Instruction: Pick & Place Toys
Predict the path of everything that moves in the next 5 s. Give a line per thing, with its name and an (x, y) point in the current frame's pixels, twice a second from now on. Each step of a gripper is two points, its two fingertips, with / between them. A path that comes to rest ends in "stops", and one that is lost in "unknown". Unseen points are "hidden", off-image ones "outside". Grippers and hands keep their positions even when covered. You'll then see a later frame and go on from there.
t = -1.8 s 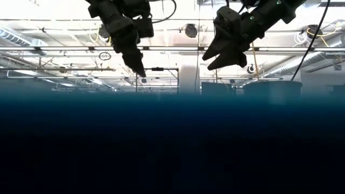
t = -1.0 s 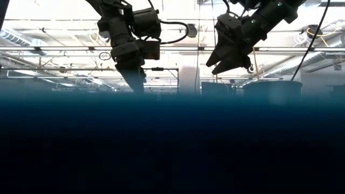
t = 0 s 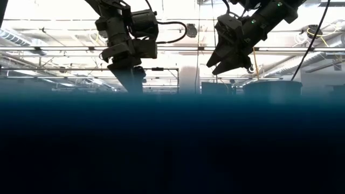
robot's left gripper: (139, 99)/(131, 95) (138, 101)/(130, 98) (137, 102)/(130, 98) (138, 92)/(130, 86) (136, 89)/(131, 85) (133, 97)/(131, 95) (134, 103)/(132, 102) (129, 101)/(127, 101) (123, 96)/(122, 93) (124, 93)/(123, 90) (147, 59)/(149, 57)
robot's right gripper: (208, 66)/(214, 73) (208, 66)/(214, 73) (208, 66)/(214, 73) (209, 66)/(214, 73) (208, 66)/(214, 73) (210, 68)/(215, 75) (213, 77)/(219, 84) stops

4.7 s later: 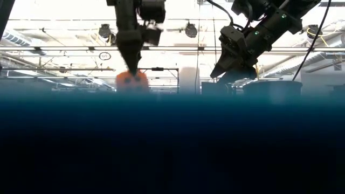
robot's left gripper: (135, 77)/(134, 74) (142, 64)/(147, 64) (143, 80)/(146, 82) (146, 87)/(148, 90) (161, 59)/(168, 47) (135, 65)/(141, 44) (98, 71)/(107, 47) (60, 104)/(74, 84) (90, 92)/(107, 67) (133, 43)/(137, 25) (135, 40)/(139, 23)
robot's right gripper: (212, 76)/(218, 83) (212, 76)/(218, 83) (211, 77)/(217, 84) (211, 78)/(217, 85) (211, 78)/(217, 85) (204, 70)/(211, 78) (196, 57)/(202, 67) (195, 54)/(200, 64) (202, 49)/(204, 64) (232, 28)/(223, 46) (248, 85)/(235, 87)

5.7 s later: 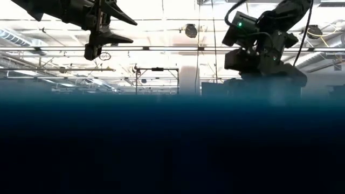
robot's left gripper: (135, 40)/(138, 24) (134, 42)/(138, 25) (134, 42)/(138, 26) (132, 46)/(136, 29) (132, 45)/(136, 29) (133, 47)/(137, 31) (134, 48)/(138, 33) (134, 48)/(138, 33) (132, 49)/(136, 33) (132, 49)/(135, 34) (130, 53)/(134, 37)
robot's right gripper: (249, 115)/(237, 115) (244, 118)/(233, 118) (239, 118)/(233, 118) (234, 118)/(234, 118) (234, 109)/(233, 109) (210, 71)/(209, 75) (202, 79)/(198, 84) (213, 109)/(205, 110) (229, 114)/(219, 116) (239, 116)/(229, 118) (224, 99)/(216, 100)

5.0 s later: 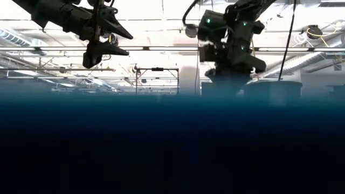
red toy block: hidden hidden hidden hidden hidden (218, 94) (212, 71) hidden hidden hidden hidden
robot's right gripper: (224, 99)/(216, 100) (233, 100)/(222, 100) (238, 116)/(225, 115) (239, 124)/(227, 123) (231, 123)/(226, 122) (223, 110)/(222, 110) (201, 62)/(201, 62) (210, 67)/(210, 66) (216, 94)/(216, 94) (217, 106)/(217, 106) (219, 107)/(219, 107)

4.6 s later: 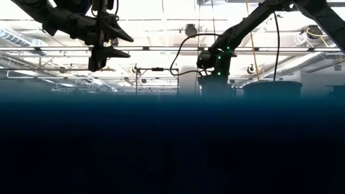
robot's left gripper: (131, 55)/(134, 40) (131, 56)/(134, 41) (131, 56)/(134, 41) (131, 56)/(134, 41) (131, 57)/(134, 42) (138, 49)/(141, 35) (142, 35)/(144, 20) (137, 24)/(139, 6) (131, 21)/outside (126, 14)/outside (126, 14)/outside
robot's right gripper: (218, 106)/(218, 106) (219, 107)/(219, 107) (224, 114)/(224, 113) (222, 115)/(223, 114) (219, 102)/(221, 101) (207, 62)/(212, 64) (186, 37)/(188, 48) (204, 0)/(200, 18) (221, 70)/(225, 82) (245, 96)/(252, 104) (250, 105)/(257, 114)

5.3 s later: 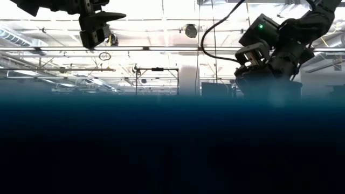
robot's left gripper: (126, 14)/outside (126, 14)/outside (126, 15)/outside (126, 15)/outside (130, 20)/outside outside outside outside outside outside outside
robot's right gripper: (247, 106)/(254, 115) (243, 111)/(250, 121) (223, 96)/(223, 97) (186, 22)/(186, 22) (181, 5)/(181, 5) outside outside outside outside outside outside

